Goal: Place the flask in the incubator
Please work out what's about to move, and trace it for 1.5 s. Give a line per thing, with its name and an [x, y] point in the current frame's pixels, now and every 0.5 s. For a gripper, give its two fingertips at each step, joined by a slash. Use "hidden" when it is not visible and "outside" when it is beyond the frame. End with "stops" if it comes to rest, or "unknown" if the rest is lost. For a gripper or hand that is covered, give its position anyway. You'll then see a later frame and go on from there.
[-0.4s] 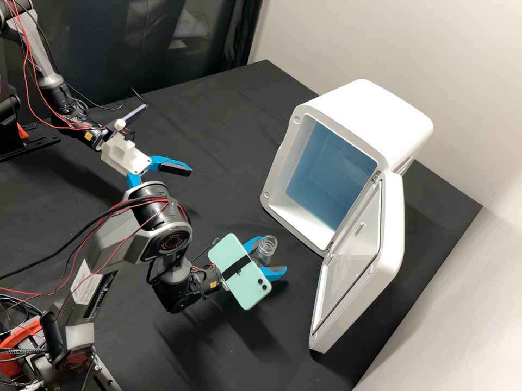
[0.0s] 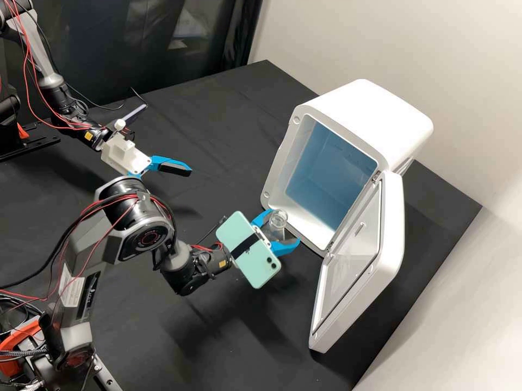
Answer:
clear glass flask: [274, 227] [283, 208] [291, 199] [303, 194]
robot's right gripper: [295, 246]/[275, 220] [304, 219]/[284, 194] [308, 220]/[290, 196] [320, 216]/[303, 193]

